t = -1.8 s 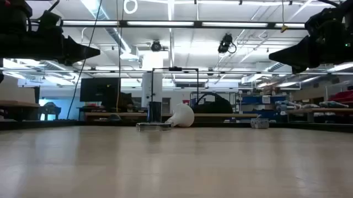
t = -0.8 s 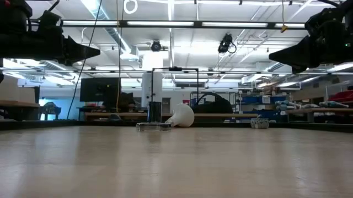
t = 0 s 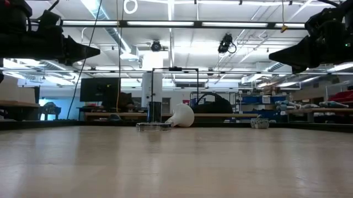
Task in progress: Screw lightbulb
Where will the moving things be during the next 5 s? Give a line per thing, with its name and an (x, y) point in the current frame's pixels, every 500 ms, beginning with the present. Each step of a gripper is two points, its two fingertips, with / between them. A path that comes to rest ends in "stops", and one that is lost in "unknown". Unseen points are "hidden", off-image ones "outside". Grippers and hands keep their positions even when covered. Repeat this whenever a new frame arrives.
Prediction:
white lightbulb: (181, 115) (181, 115) (181, 115) (181, 115) (181, 115) (181, 115) (181, 115) (181, 115) (182, 115) (184, 108) (194, 83)
robot's left gripper: (99, 51)/(99, 51) (98, 40)/(98, 39) (101, 25)/(101, 23) (132, 27)/(132, 25) (166, 65)/(171, 62) (171, 96)/(178, 97) (170, 111)/(178, 111) (169, 113)/(178, 113) (168, 124)/(176, 124) (171, 118)/(174, 119) (182, 91)/(185, 90)

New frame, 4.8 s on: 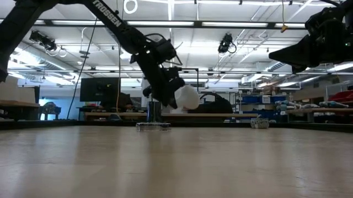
white lightbulb: (186, 99) (207, 60) (217, 28) (212, 11) (210, 5) (211, 4) (216, 2) (223, 7) (222, 26) (210, 42) (195, 48)
chrome lamp socket base: (154, 118) (154, 118) (154, 118) (154, 118) (154, 118) (154, 118) (154, 118) (154, 118) (154, 118) (160, 118) (175, 118)
robot's left gripper: (174, 106)/(177, 106) (199, 67)/(201, 64) (212, 37)/(213, 34) (211, 25)/(211, 21) (211, 21)/(210, 17) (211, 26)/(209, 21) (203, 47)/(202, 43) (170, 71)/(170, 71) (153, 102)/(153, 102) (155, 106)/(155, 106) (172, 112)/(172, 112)
robot's right gripper: (269, 57)/(269, 57) (269, 39)/(269, 40) (266, 23)/(266, 24) (223, 9)/(224, 17) (200, 7)/(205, 20) (201, 8)/(204, 16) outside/(209, 6) (215, 17)/(219, 23) (216, 36)/(220, 41) (205, 52)/(209, 57) (189, 58)/(192, 63)

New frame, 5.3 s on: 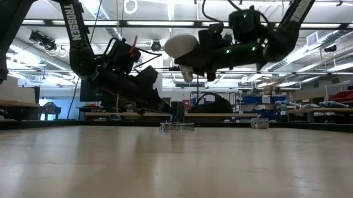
white lightbulb: (183, 54) (179, 66) (176, 76) (176, 80) (174, 84) (173, 85) (174, 84) (178, 83) (179, 83) stops
chrome lamp socket base: (177, 118) (177, 118) (177, 118) (177, 118) (174, 118) (174, 118) (176, 118) (186, 118) (186, 118) (187, 118) (191, 118)
robot's left gripper: (175, 110)/(175, 110) (174, 94)/(174, 94) (168, 65)/(168, 65) (170, 48)/(170, 48) (177, 62)/(177, 62) (177, 65)/(177, 65) (178, 66)/(178, 66) (177, 68)/(177, 68) (181, 61)/(181, 61) stops
robot's right gripper: (175, 63)/(178, 68) (171, 80)/(175, 84) (168, 84)/(173, 87) (168, 86)/(172, 88) (166, 89)/(170, 91) (164, 89)/(169, 91) (166, 87)/(171, 90) (175, 85)/(180, 89) (169, 89)/(174, 90) (166, 88)/(171, 90) (167, 86)/(176, 90)

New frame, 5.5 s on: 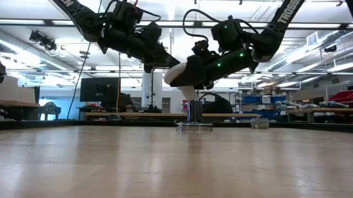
white lightbulb: (183, 83) (180, 77) (188, 74) (188, 77) (185, 80) (183, 84) (190, 82) (192, 81) (192, 80) (193, 79) (193, 77)
chrome lamp socket base: (195, 118) (188, 118) (187, 118) (189, 118) (191, 118) (192, 118) (200, 118) (203, 118) (203, 118) (202, 118) (197, 118)
robot's left gripper: (181, 63)/(181, 63) (185, 54)/(185, 54) (187, 48)/(187, 48) (187, 46)/(187, 46) (187, 46)/(187, 46) (189, 60)/(189, 60) (188, 58)/(188, 58) (181, 77)/(181, 77) (183, 88)/(183, 88) (191, 114)/(191, 114) (188, 123)/(188, 123)
robot's right gripper: (172, 85)/(179, 88) (173, 85)/(177, 87) (181, 84)/(184, 86) (182, 77)/(186, 80) (180, 91)/(184, 93) (177, 95)/(181, 97) (185, 92)/(188, 94) (185, 90)/(189, 92) (186, 88)/(189, 91) stops

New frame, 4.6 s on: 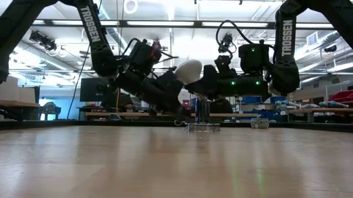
white lightbulb: (193, 79) (193, 76) (186, 75) (179, 75) (180, 74) (180, 76) (180, 76) (180, 77) (178, 78) stops
chrome lamp socket base: (202, 118) (196, 118) (188, 118) (179, 118) stops
robot's left gripper: (192, 114)/(192, 114) (186, 124)/(186, 124) (171, 87)/(171, 87) (171, 73)/(171, 73) (171, 72)/(171, 72) (168, 79)/(168, 79) (160, 77)/(160, 77) (158, 69)/(158, 69) (162, 55)/(162, 55) (168, 50)/(168, 50) (172, 46)/(172, 46)
robot's right gripper: (186, 87)/(189, 90) (186, 85)/(189, 88) (181, 77)/(183, 80) (168, 85)/(171, 89) (170, 84)/(173, 87) (170, 86)/(173, 88) (170, 87)/(173, 89) (171, 89)/(174, 90) (168, 90)/(171, 91) stops

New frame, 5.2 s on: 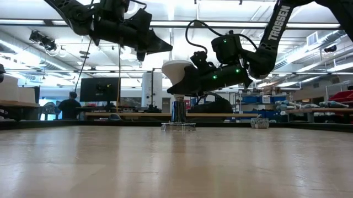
robot's left gripper: (172, 46)/(172, 46) (172, 46)/(172, 46) (169, 56)/(169, 56) (180, 64)/(180, 64) (179, 67)/(179, 67) (179, 68)/(179, 68) (179, 68)/(179, 68) (175, 67)/(175, 67) stops
robot's right gripper: (169, 91)/(172, 93) (166, 95)/(170, 97) (166, 95)/(170, 96) (166, 96)/(170, 97) (166, 98)/(170, 99) (167, 93)/(172, 95) (176, 90)/(181, 93) (186, 81)/(190, 85) (190, 54)/(192, 57) (192, 64)/(192, 65) (188, 72)/(189, 72)

